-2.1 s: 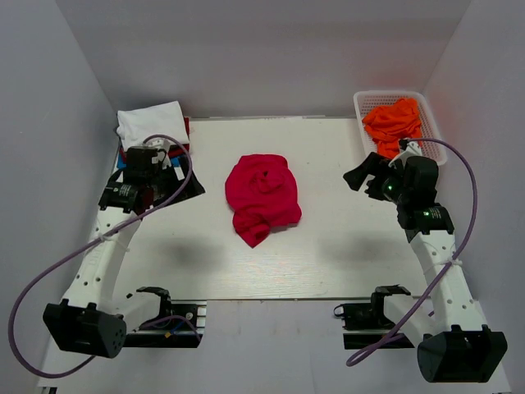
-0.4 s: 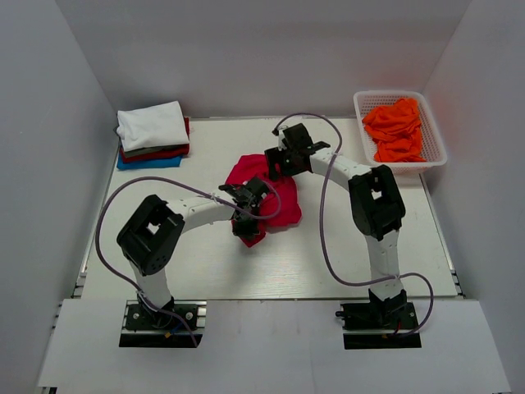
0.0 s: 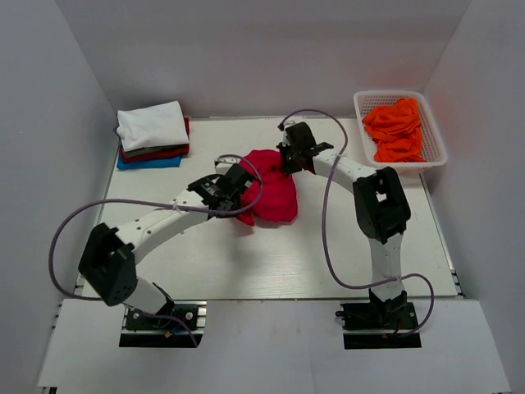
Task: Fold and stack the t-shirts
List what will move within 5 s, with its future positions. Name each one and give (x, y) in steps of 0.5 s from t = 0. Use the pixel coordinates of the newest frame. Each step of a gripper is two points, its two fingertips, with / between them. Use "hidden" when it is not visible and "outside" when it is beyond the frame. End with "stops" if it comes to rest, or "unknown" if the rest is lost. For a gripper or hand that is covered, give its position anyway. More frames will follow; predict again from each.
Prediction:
red t-shirt: (265, 187) (279, 153) (275, 168) (275, 194) (267, 197) (264, 197) (264, 197) (264, 197) (263, 194) (254, 180) (251, 166)
robot's left gripper: (230, 210)/(230, 210) (177, 160)/(177, 160) (141, 153)/(141, 153) (198, 178)/(198, 178) (187, 182)/(187, 182) (174, 198)/(198, 185) (166, 222)/(188, 206) (172, 195)/(195, 183) (188, 188)/(188, 188) (162, 134)/(162, 134) (107, 92)/(107, 92)
robot's right gripper: (283, 168)/(283, 168) (336, 110)/(336, 110) (360, 122)/(360, 122) (314, 159)/(314, 159) (294, 150)/(317, 148) (279, 230)/(301, 223) (269, 252)/(290, 242) (269, 246)/(289, 238) (276, 234)/(276, 234) (308, 167)/(308, 167) (369, 119)/(369, 119)

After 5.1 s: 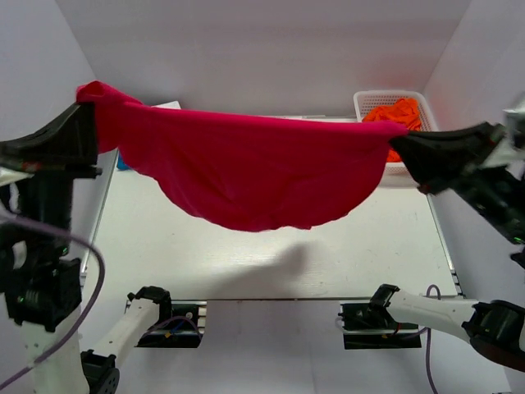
red t-shirt: (250, 163) (245, 205) (248, 212) (253, 199) (253, 199) (254, 199) (260, 200) (266, 201) stops
robot's left gripper: (83, 93)/(83, 93) (106, 113)/(106, 113) (188, 143)/(188, 143) (190, 137)/(214, 131) (203, 207)/(225, 198) (215, 223)/(221, 220) (196, 219)/(199, 217) (181, 188)/(200, 183) (224, 215)/(248, 212) (242, 268)/(266, 271) (237, 275)/(255, 280)
robot's right gripper: (387, 127)/(387, 127) (355, 155)/(355, 155) (312, 167)/(312, 167) (294, 130)/(319, 127) (307, 202)/(326, 204) (315, 206)/(315, 206) (364, 181)/(364, 181) (374, 169)/(376, 169) (354, 192)/(380, 198) (352, 228)/(374, 237) (354, 230)/(365, 235)

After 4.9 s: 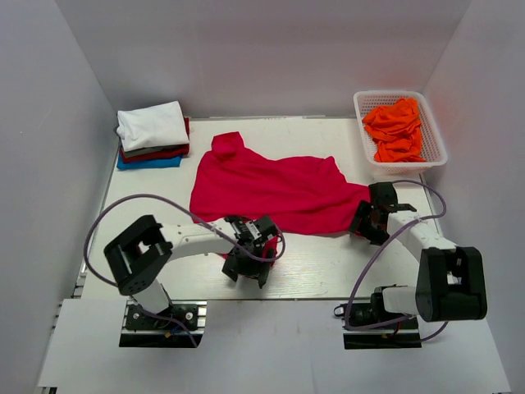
red t-shirt: (267, 201) (266, 195) (278, 177) (274, 174) (246, 207) (256, 232) (271, 236) (272, 234) (269, 220) stops
robot's left gripper: (237, 279)/(261, 285) (241, 255)/(241, 255) (234, 190)/(234, 190) (125, 117)/(125, 117) (28, 126)/(28, 126) (111, 122)/(111, 122) (195, 162)/(195, 162) (200, 148)/(200, 148) (200, 118)/(216, 116) (197, 132)/(223, 129) (197, 191)/(222, 186)
robot's right gripper: (352, 233)/(371, 241) (357, 222)/(357, 222) (374, 173)/(374, 173) (428, 107)/(428, 107) (480, 147)/(480, 147) (417, 159)/(417, 159) (362, 194)/(362, 194) (357, 180)/(357, 180) (350, 149)/(355, 151) (335, 152)/(357, 158) (331, 204)/(353, 210)

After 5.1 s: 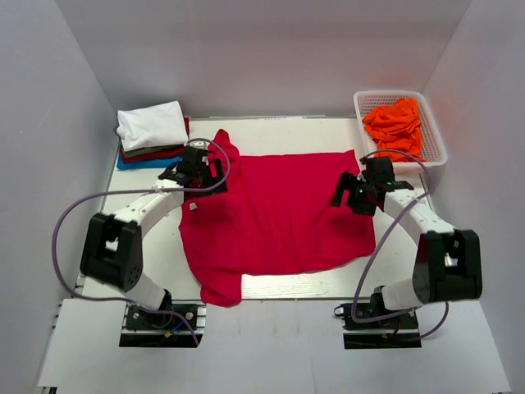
robot's left gripper: (199, 193)/(224, 188) (206, 185)/(229, 179) (206, 179)/(229, 173) (201, 177)/(223, 170) (198, 176)/(220, 168) (199, 174)/(221, 169) stops
robot's right gripper: (331, 204)/(352, 211) (342, 183)/(356, 185) (337, 182)/(347, 183) (340, 180)/(340, 180) (353, 176)/(353, 176) (354, 164)/(359, 165) (349, 188)/(358, 190) (355, 201)/(356, 201) (366, 198)/(366, 198) (356, 208)/(361, 210) (357, 212)/(357, 212)

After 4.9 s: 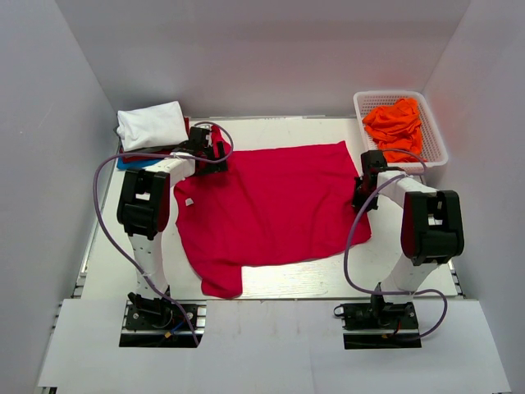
red t-shirt: (264, 209) (269, 211) (270, 212) (270, 212) (270, 212) (268, 203) (267, 193) stops
robot's left gripper: (202, 173)/(224, 169) (201, 173)/(224, 169) (201, 173)/(224, 170) (203, 171)/(226, 168) (209, 146)/(231, 142) (218, 138)/(239, 136) (220, 132)/(240, 129) (183, 203)/(207, 191) (190, 267)/(203, 256) (203, 260)/(204, 259) (200, 257)/(200, 257)
robot's right gripper: (356, 212)/(356, 212) (368, 219)/(368, 219) (374, 229)/(380, 231) (357, 194)/(381, 203) (324, 173)/(347, 178) (319, 162)/(340, 167) (313, 149)/(334, 150) (313, 191)/(336, 192) (319, 201)/(343, 204) (318, 205)/(342, 209) (320, 211)/(344, 216)

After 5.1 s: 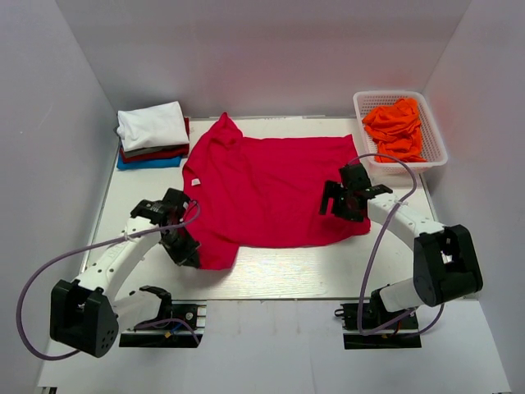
red t-shirt: (267, 193) (264, 206) (264, 208) (267, 192) (269, 180) (270, 179) (270, 178) stops
robot's left gripper: (199, 266)/(199, 266) (196, 271)/(220, 251) (191, 225)/(216, 213) (204, 187)/(227, 181) (194, 185)/(219, 177) (161, 236)/(186, 218) (157, 244)/(183, 226) (162, 245)/(187, 228) (168, 239)/(193, 223) (174, 215)/(198, 199) (178, 222)/(198, 207)
robot's right gripper: (321, 212)/(345, 218) (323, 217)/(347, 222) (317, 207)/(340, 210) (316, 187)/(338, 189) (296, 173)/(318, 163) (231, 264)/(243, 242) (227, 238)/(229, 234) (212, 208)/(212, 208) (223, 214)/(237, 203) (216, 222)/(229, 214) (215, 227)/(225, 223)

